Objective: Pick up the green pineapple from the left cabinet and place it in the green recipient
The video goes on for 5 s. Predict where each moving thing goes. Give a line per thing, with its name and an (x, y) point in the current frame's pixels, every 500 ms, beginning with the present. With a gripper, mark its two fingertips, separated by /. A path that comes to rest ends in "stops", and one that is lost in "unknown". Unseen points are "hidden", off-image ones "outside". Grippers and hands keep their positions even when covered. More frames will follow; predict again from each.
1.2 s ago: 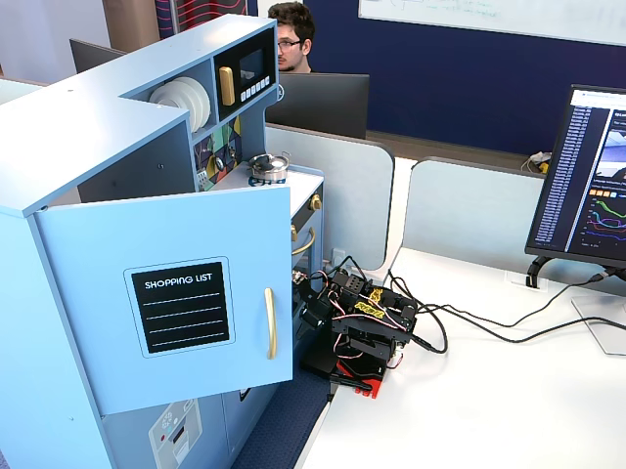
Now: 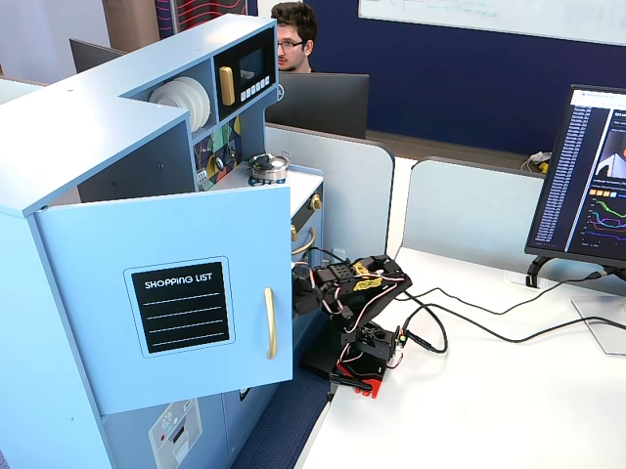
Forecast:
black robot gripper: (245, 318)/(246, 311) (221, 306)/(223, 290) (199, 301)/(202, 277) (183, 299)/(187, 275) (172, 299)/(176, 275) (164, 299)/(168, 279) (169, 294)/(172, 278) (198, 276)/(201, 261) (240, 241)/(245, 228) (218, 204)/(226, 193) (197, 200)/(209, 187)

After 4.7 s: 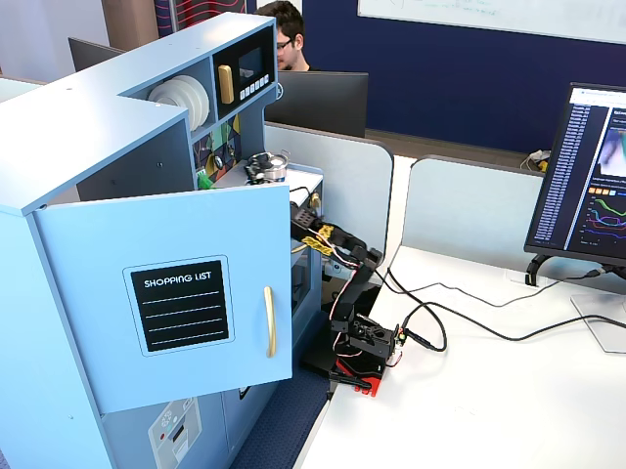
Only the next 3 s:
black robot gripper: (203, 196)/(212, 186) (193, 203)/(207, 189) (207, 199)/(220, 186) (241, 241)/(248, 231) (261, 298)/(265, 291) (268, 326)/(271, 320) (270, 328)/(273, 322)

